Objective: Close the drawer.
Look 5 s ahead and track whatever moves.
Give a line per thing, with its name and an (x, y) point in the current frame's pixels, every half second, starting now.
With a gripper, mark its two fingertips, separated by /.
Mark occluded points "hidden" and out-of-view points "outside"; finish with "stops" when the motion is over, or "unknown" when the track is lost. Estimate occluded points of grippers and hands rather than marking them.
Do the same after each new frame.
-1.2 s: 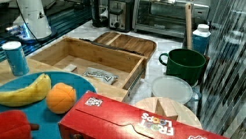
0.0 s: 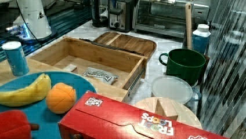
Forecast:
wooden drawer with black handle: (91, 67) (91, 67) (91, 67) (91, 67) (91, 67) (91, 67) (90, 68) (88, 69) (86, 71) (80, 76) (71, 84)
black robot gripper: outside outside (110, 9)/(129, 10) (112, 18)/(130, 19) (124, 29)/(126, 30) (116, 40)/(119, 40) (111, 47)/(114, 48) (110, 50)/(112, 50) (108, 52)/(111, 52) (104, 57)/(107, 58) (97, 64)/(100, 65)

